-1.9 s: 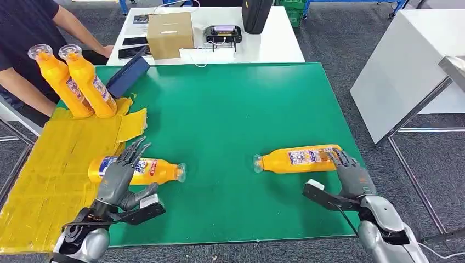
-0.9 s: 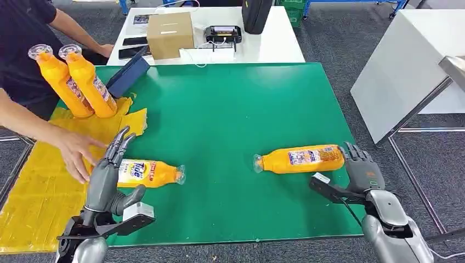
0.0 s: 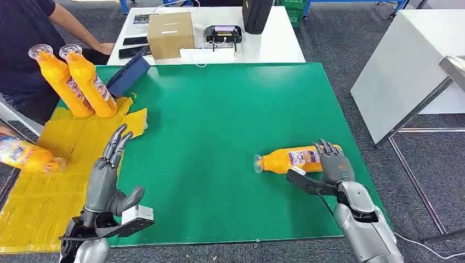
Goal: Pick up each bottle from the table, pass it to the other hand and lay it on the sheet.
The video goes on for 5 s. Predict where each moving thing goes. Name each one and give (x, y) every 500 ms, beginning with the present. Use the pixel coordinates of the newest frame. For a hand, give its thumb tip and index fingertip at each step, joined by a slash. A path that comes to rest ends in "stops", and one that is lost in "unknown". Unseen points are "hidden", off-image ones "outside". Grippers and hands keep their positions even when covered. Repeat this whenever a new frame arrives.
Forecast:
orange detergent bottle: (21, 155) (9, 83) (44, 86) (40, 88) (41, 87) (42, 86) (43, 86) (37, 86) stops
orange detergent bottle: (301, 159) (300, 157) (300, 157) (300, 161) (302, 164) (308, 171) (307, 175) (264, 177) (220, 188) (209, 192) (195, 194)
left robot hand: (141, 190)/(132, 133) (142, 184)/(133, 127) (145, 182)/(135, 127) (147, 185)/(138, 129) (147, 186)/(138, 129) (146, 185)/(136, 129) (141, 187)/(136, 132) (125, 195)/(147, 151) (135, 220)/(144, 151) (162, 222)/(151, 153) (162, 223)/(152, 153)
right robot hand: (312, 177)/(315, 144) (309, 171)/(308, 145) (309, 171)/(307, 144) (297, 177)/(299, 144) (291, 182)/(292, 152) (297, 185)/(295, 160) (297, 189)/(296, 163) (260, 195)/(262, 163) (218, 209)/(214, 169) (209, 213)/(202, 171) (197, 215)/(188, 174)
human hand on the left: (16, 136)/(17, 148) (33, 75)/(40, 99) (51, 107)/(60, 118) (50, 115)/(51, 125) outside outside outside outside outside outside outside

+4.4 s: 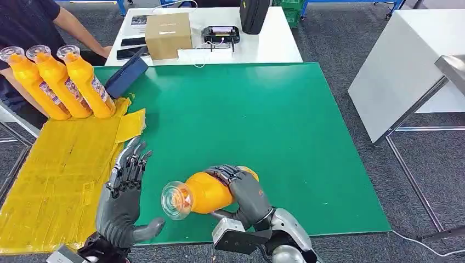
orange detergent bottle: (211, 191) (198, 193) (185, 195) (171, 198) (170, 197) (168, 197) (164, 197) (147, 184) (72, 168) (78, 175) (85, 185)
left robot hand: (162, 222)/(151, 153) (162, 223)/(152, 153) (163, 224)/(152, 154) (163, 225)/(153, 154) (160, 221)/(156, 165) (157, 216)/(159, 176) (155, 212)/(156, 177) (157, 198)/(151, 179) (120, 196)/(131, 165) (127, 199)/(138, 181) (129, 208)/(138, 190)
right robot hand: (211, 212)/(205, 171) (199, 215)/(191, 173) (187, 217)/(177, 176) (175, 219)/(163, 178) (173, 219)/(163, 177) (171, 219)/(163, 175) (162, 229)/(158, 169) (173, 233)/(168, 168) (233, 256)/(234, 175) (254, 255)/(253, 173) (254, 253)/(252, 172)

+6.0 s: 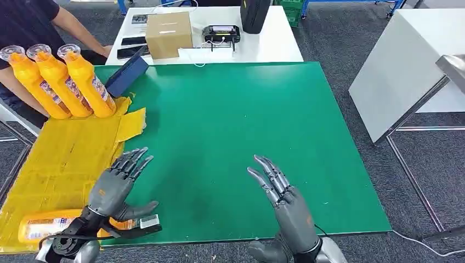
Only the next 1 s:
orange detergent bottle: (73, 226) (77, 218) (82, 217)
left robot hand: (157, 203)/(153, 157) (142, 189)/(129, 142) (108, 193)/(118, 141)
right robot hand: (249, 248)/(248, 169) (248, 247)/(248, 170) (296, 254)/(314, 166)
human hand on the left: outside (16, 150)/(13, 161) (61, 196)/(42, 220)

